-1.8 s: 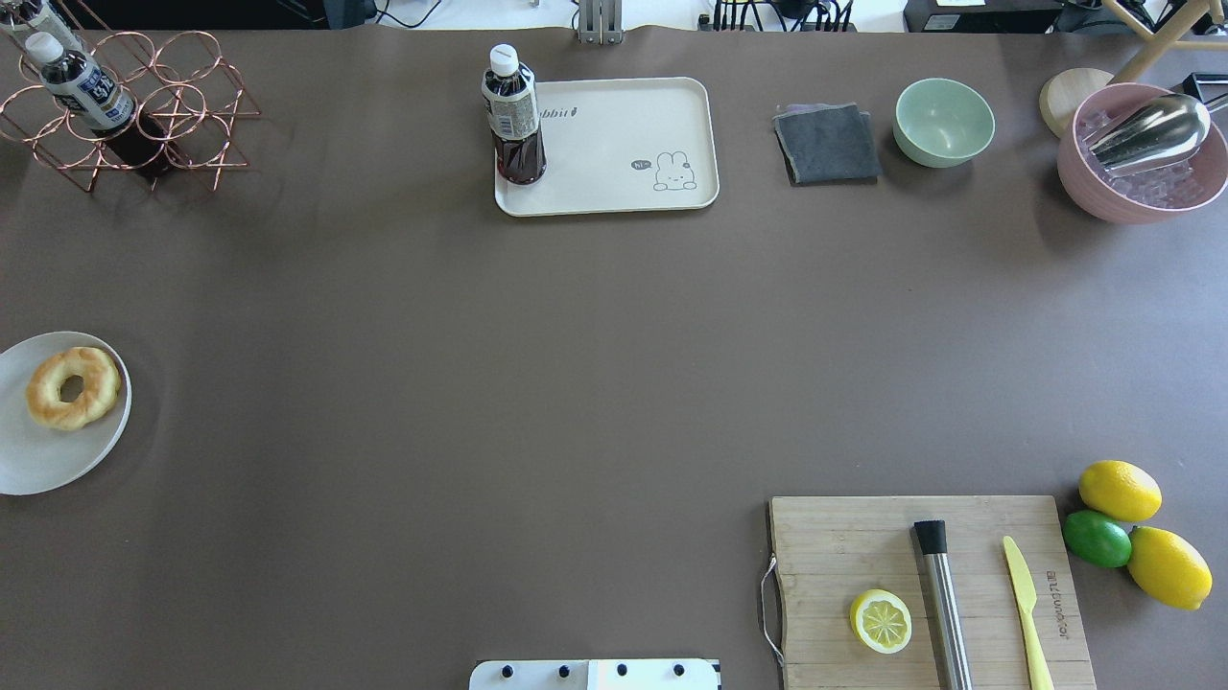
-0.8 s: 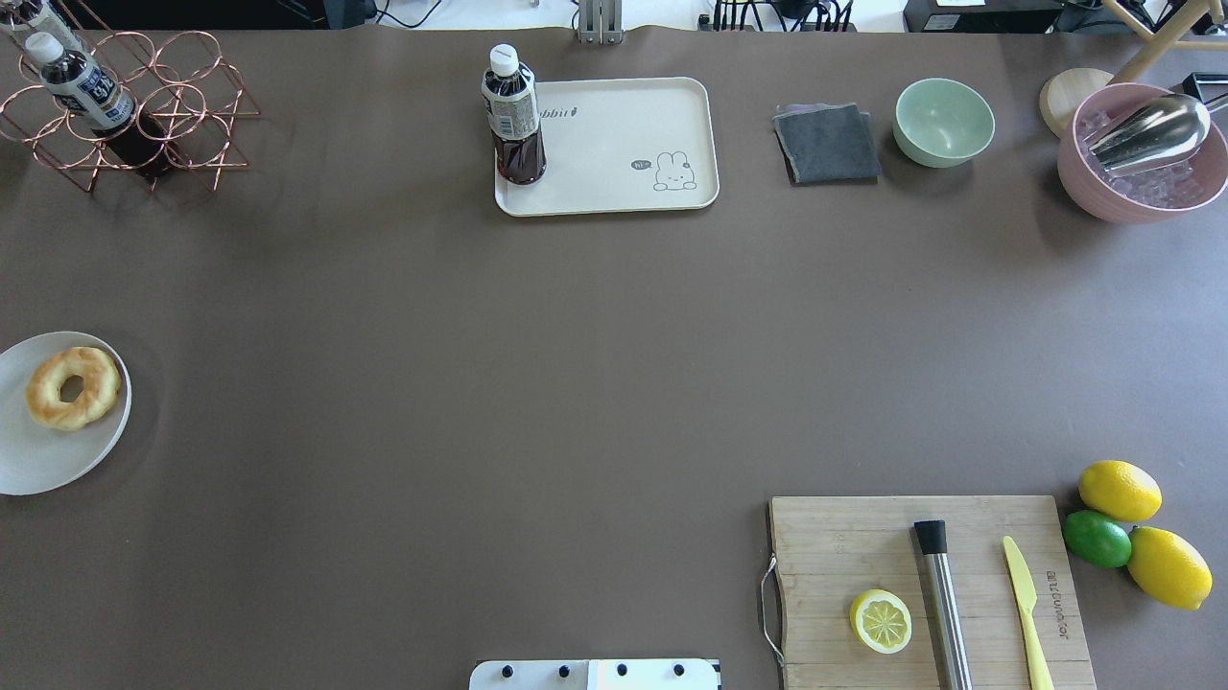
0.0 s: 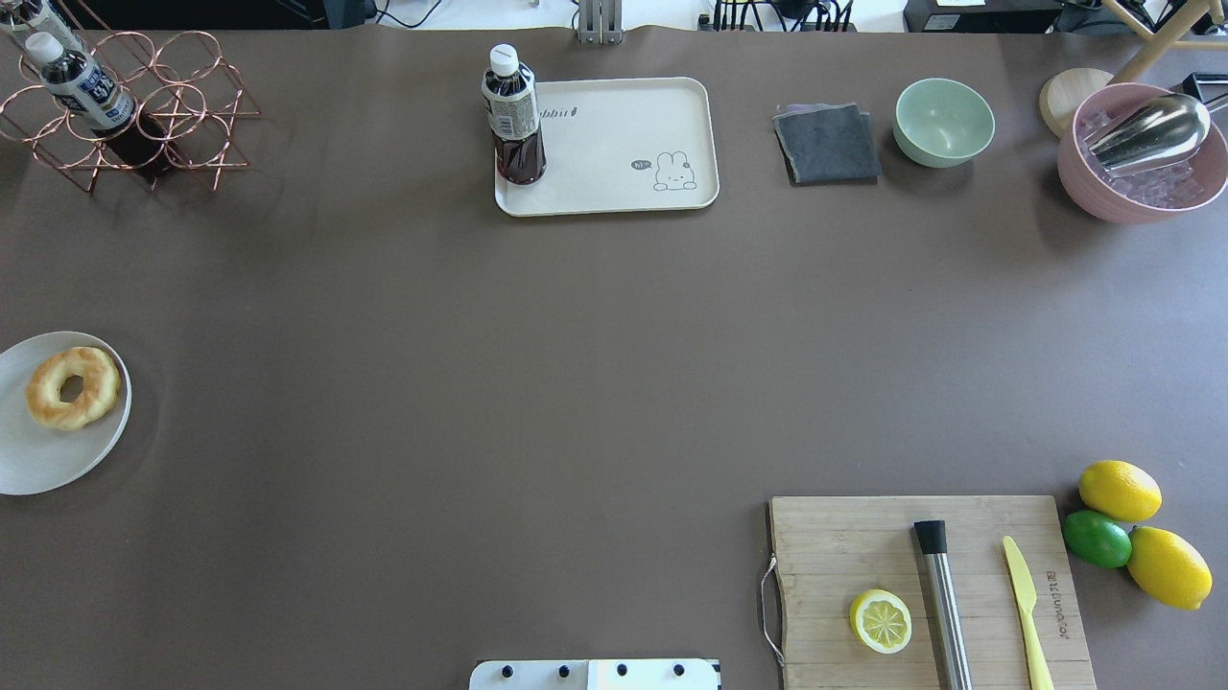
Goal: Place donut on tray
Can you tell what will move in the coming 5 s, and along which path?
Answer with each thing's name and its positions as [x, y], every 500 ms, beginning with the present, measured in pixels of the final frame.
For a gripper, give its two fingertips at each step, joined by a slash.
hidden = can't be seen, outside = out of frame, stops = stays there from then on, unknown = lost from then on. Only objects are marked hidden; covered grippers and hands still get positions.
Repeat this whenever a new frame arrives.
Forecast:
robot's left gripper: outside outside outside outside outside outside outside/[27, 381] outside/[20, 393] outside/[13, 395] outside/[12, 396] [14, 393]/[16, 393]

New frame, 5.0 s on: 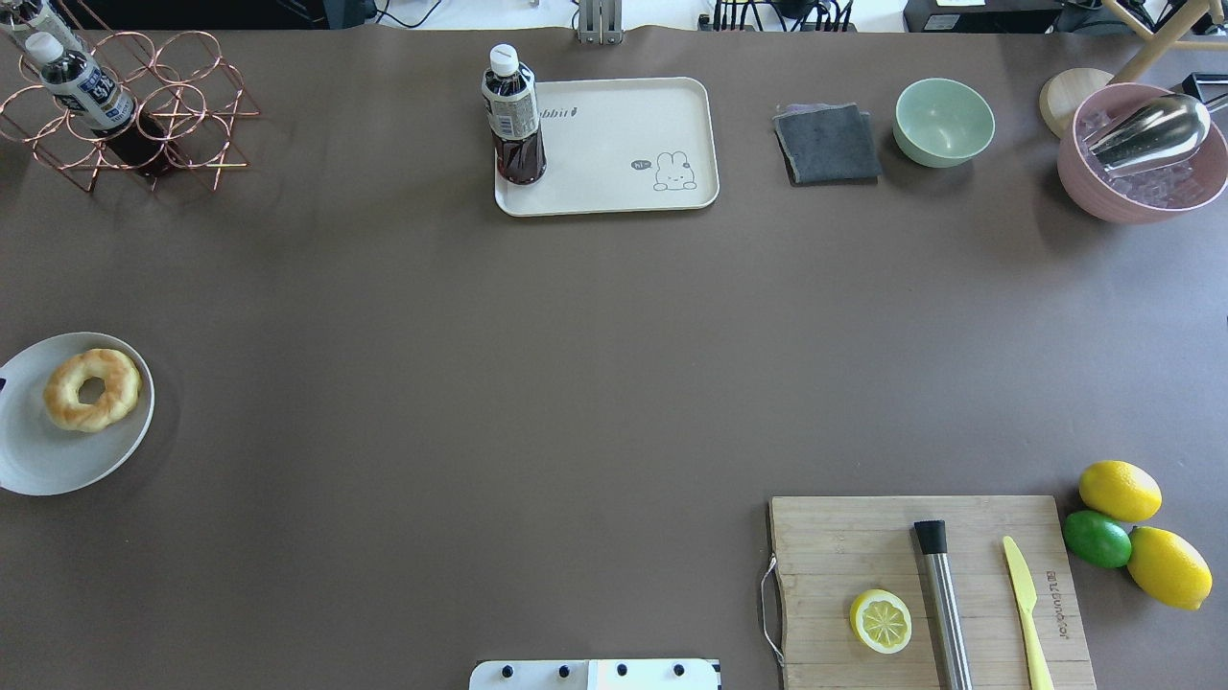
white round plate: [67, 414] [118, 360] [257, 319] [436, 314] [597, 340] [718, 369] [787, 369] [809, 366] stops
golden ring donut: [92, 389] [143, 333] [274, 293] [436, 286] [585, 312] [700, 341] [765, 341] [786, 338] stops
robot's left gripper: [16, 394]/[17, 394] [60, 358]/[61, 358] [194, 323]/[195, 323] [362, 326]/[363, 325] [522, 359]/[524, 359] [628, 392]/[629, 391] [701, 391]/[703, 391] [715, 389]/[717, 389] stops
robot's right gripper: outside outside [1189, 308]/outside [1078, 283]/[1139, 297] [975, 262]/[1033, 284] [941, 272]/[1001, 298] [903, 305]/[964, 331] [894, 358]/[955, 377] [893, 370]/[931, 384] [882, 376]/[915, 390] [881, 384]/[893, 390]

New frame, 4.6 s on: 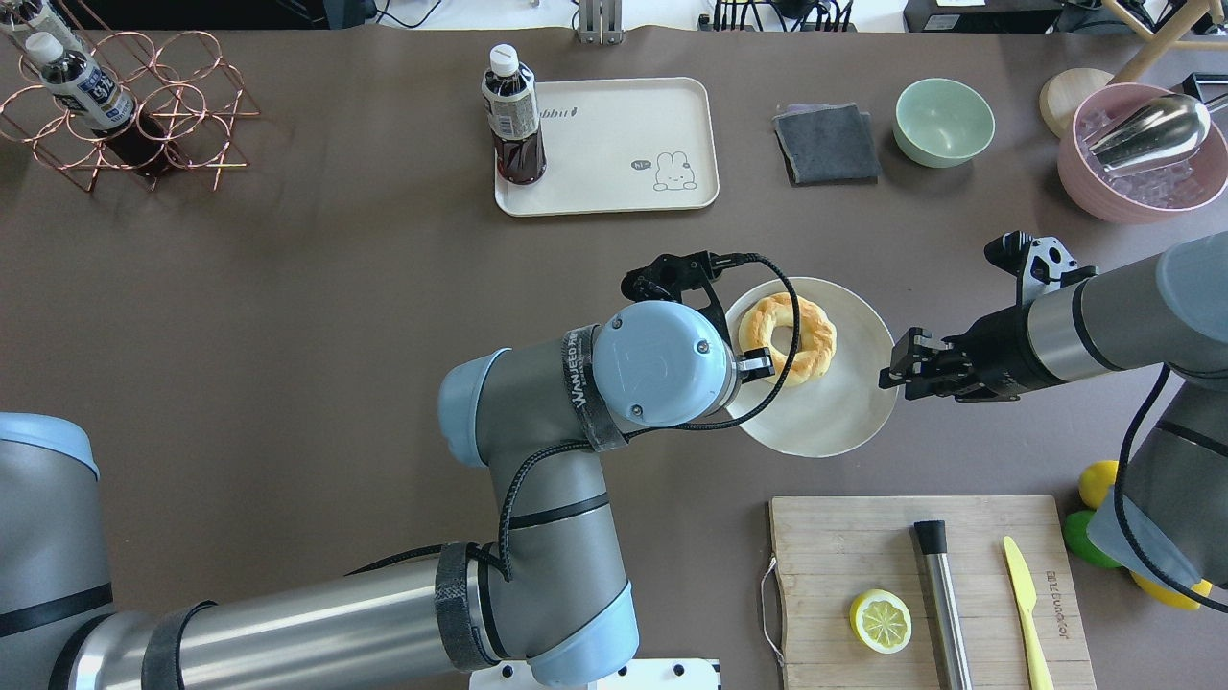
white round plate: [810, 366] [807, 365] [804, 363] [802, 360] [800, 349] [782, 292] [735, 200] [679, 139] [640, 104] [633, 117] [626, 130]
golden ring donut: [787, 337] [784, 336] [781, 335] [779, 333] [777, 324] [765, 266] [727, 176] [679, 118] [645, 85] [637, 98] [629, 111]
robot's left gripper: [715, 390]/[717, 389] [714, 390]/[716, 389] [715, 390]/[717, 389] [689, 397]/[712, 393] [599, 406]/[671, 399] [467, 390]/[543, 388] [354, 348]/[426, 351] [258, 336]/[325, 343] [238, 336]/[304, 344] stops
robot's right gripper: [878, 378]/[909, 391] [880, 386]/[889, 390] [880, 388]/[883, 390] [880, 388]/[883, 390] [877, 386]/[880, 388] [863, 347]/[865, 349] [783, 247]/[785, 250] [702, 173]/[703, 175] [669, 163]/[670, 166] [653, 184]/[657, 190] [654, 175]/[684, 215]

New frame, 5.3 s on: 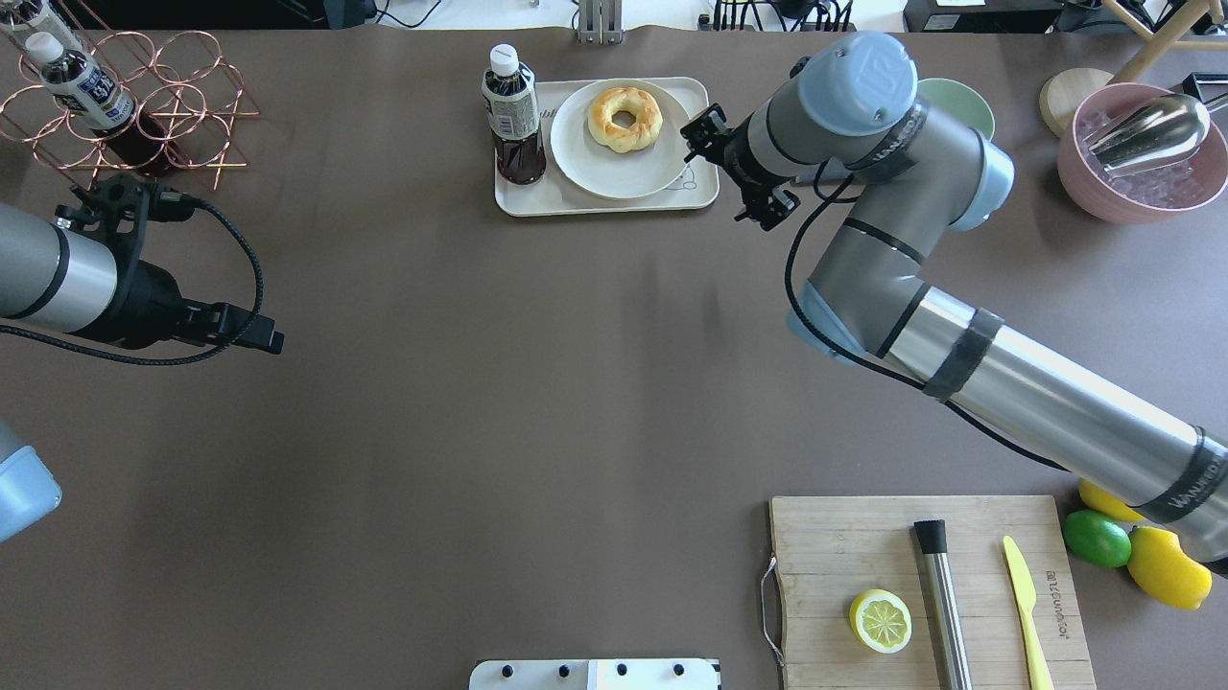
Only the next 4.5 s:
robot's left gripper: [221, 345]/[288, 352] [97, 320]/[161, 334] outside outside outside outside stops
robot's right gripper: [695, 161]/[740, 213] [874, 198]/[938, 237] [1130, 252]/[1212, 265] outside outside outside stops

